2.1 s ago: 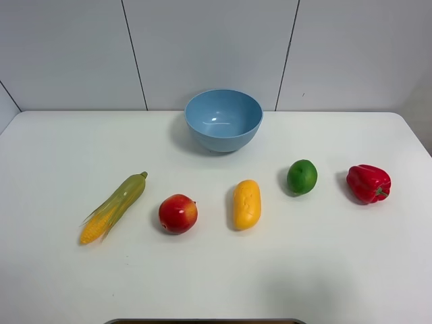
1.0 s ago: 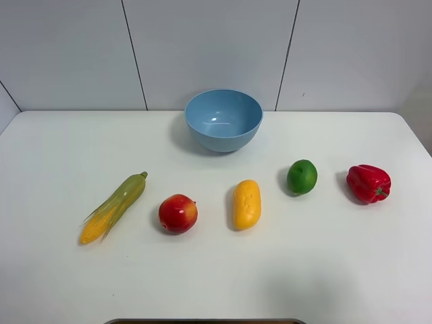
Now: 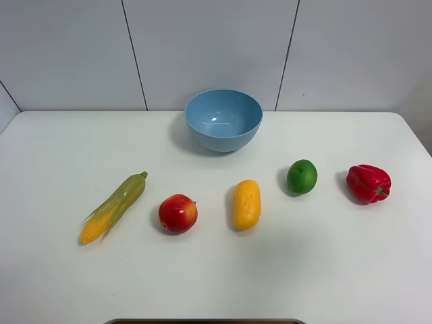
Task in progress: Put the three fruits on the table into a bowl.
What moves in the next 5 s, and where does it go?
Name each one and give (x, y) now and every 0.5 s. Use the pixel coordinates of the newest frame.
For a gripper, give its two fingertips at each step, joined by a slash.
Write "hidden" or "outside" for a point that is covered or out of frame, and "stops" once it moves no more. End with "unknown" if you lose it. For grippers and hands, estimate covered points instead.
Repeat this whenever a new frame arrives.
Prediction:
green lime: (302, 177) (302, 177) (302, 177) (302, 177) (302, 177) (302, 177) (302, 177) (302, 177) (298, 152) (294, 121) (289, 90)
right gripper: outside (411, 125)/(428, 129) (350, 131)/(405, 136) (313, 147)/(359, 154) (292, 160)/(335, 166) (283, 169)/(324, 174) (283, 179)/(323, 183) (283, 183)/(319, 187) (279, 159)/(314, 163) (274, 128)/(307, 132) (269, 98)/(301, 102)

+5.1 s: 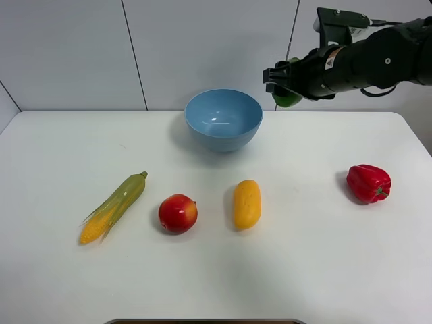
green lime: (288, 82) (250, 61) (229, 89) (225, 111) (224, 121) stops
right gripper: (268, 90)/(300, 95) (234, 71)/(261, 74) (215, 97)/(239, 99) (212, 120)/(235, 121) (210, 123)/(239, 122) (208, 116)/(240, 114) (205, 79)/(249, 81) (209, 70)/(263, 75) (223, 119)/(280, 126) (228, 161)/(286, 164) (225, 184)/(278, 185)

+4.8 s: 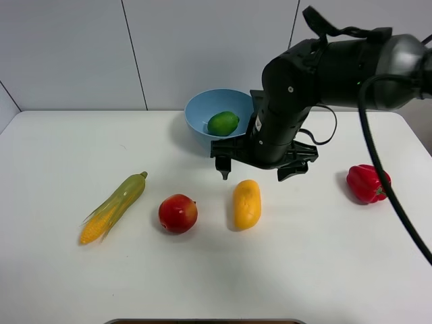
yellow mango: (247, 205) (247, 205) (247, 205) (247, 205) (247, 205) (251, 205) (253, 190) (253, 154) (244, 103) (251, 73) (244, 63)
right gripper: (225, 180)/(279, 181) (224, 192)/(276, 193) (224, 205)/(273, 205) (227, 212)/(274, 212) (228, 214)/(273, 214) (236, 213)/(267, 212) (237, 198)/(266, 198) (236, 162)/(268, 163) (232, 118)/(264, 120) (241, 93)/(270, 94) (236, 85)/(261, 85)

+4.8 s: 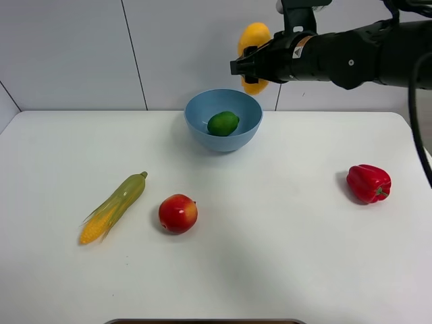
yellow mango: (254, 58) (233, 69) (220, 90) (215, 108) (208, 121) (206, 126) stops
right gripper: (246, 82)/(273, 81) (225, 89)/(249, 88) (213, 107)/(235, 105) (208, 124)/(231, 121) (200, 126)/(233, 122) (200, 109)/(236, 103) (217, 62)/(261, 53) (231, 28)/(279, 16) outside outside outside

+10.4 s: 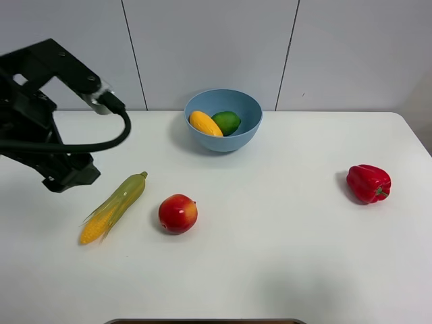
red pomegranate: (178, 213) (178, 213) (178, 213) (178, 213) (178, 213) (178, 213) (178, 214) (179, 214) (185, 184) (202, 107) (213, 56)
left gripper: (96, 173)/(49, 134) (140, 181)/(99, 148) (184, 188)/(150, 163) (193, 197)/(160, 173) (197, 208)/(165, 186) (200, 215)/(167, 195) (199, 219)/(167, 200) (198, 219)/(168, 201) (204, 191)/(173, 171) (219, 115)/(188, 94) (229, 63)/(198, 43)

